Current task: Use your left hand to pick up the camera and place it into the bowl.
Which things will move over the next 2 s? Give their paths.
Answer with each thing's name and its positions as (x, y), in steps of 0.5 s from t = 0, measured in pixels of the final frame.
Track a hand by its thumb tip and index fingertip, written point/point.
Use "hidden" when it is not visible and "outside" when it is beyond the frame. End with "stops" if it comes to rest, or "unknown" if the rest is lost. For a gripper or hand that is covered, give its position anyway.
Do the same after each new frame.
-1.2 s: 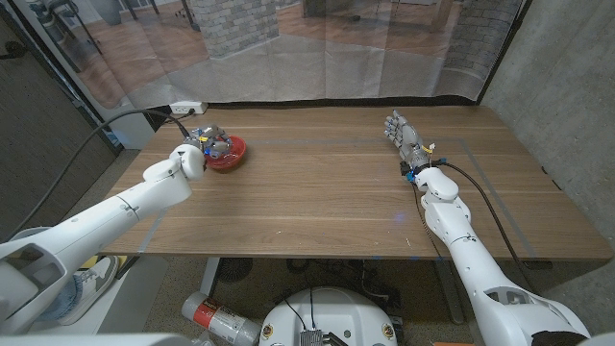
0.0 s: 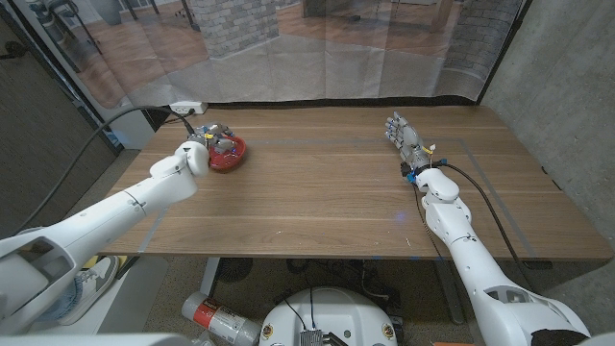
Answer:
left robot hand: (234, 149)/(233, 139) (233, 146)/(228, 134) (229, 143)/(226, 132) (228, 134)/(224, 126) (225, 126)/(222, 117)

